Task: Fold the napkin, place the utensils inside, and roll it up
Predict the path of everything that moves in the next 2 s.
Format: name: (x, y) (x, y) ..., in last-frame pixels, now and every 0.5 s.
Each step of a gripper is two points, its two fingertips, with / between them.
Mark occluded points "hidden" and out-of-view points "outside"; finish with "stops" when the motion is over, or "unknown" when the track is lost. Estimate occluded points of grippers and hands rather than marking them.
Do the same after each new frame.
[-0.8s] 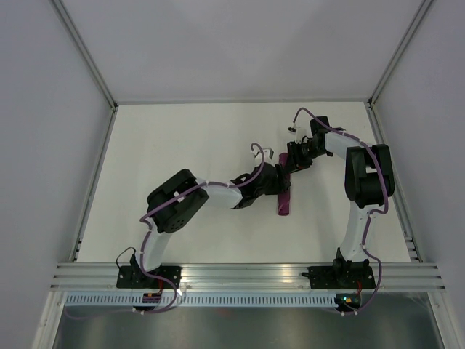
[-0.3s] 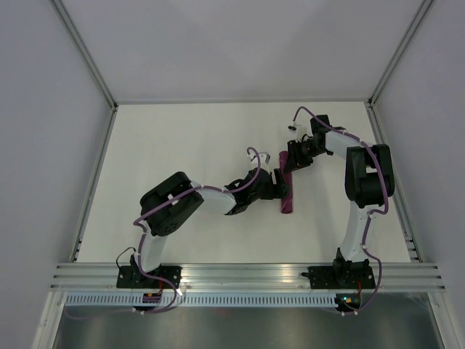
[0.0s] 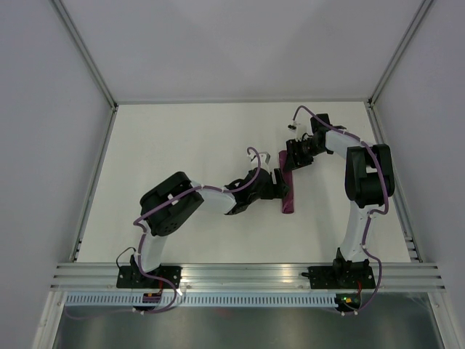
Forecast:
robot's left gripper: (272, 188)/(288, 188) (272, 188)/(288, 188) (272, 188)/(288, 188) (271, 189)/(288, 190) (237, 166)/(256, 168)
robot's right gripper: (284, 169)/(291, 168) (283, 168)/(291, 166) (283, 168)/(293, 165) (285, 162)/(299, 159) (336, 136)/(354, 131)

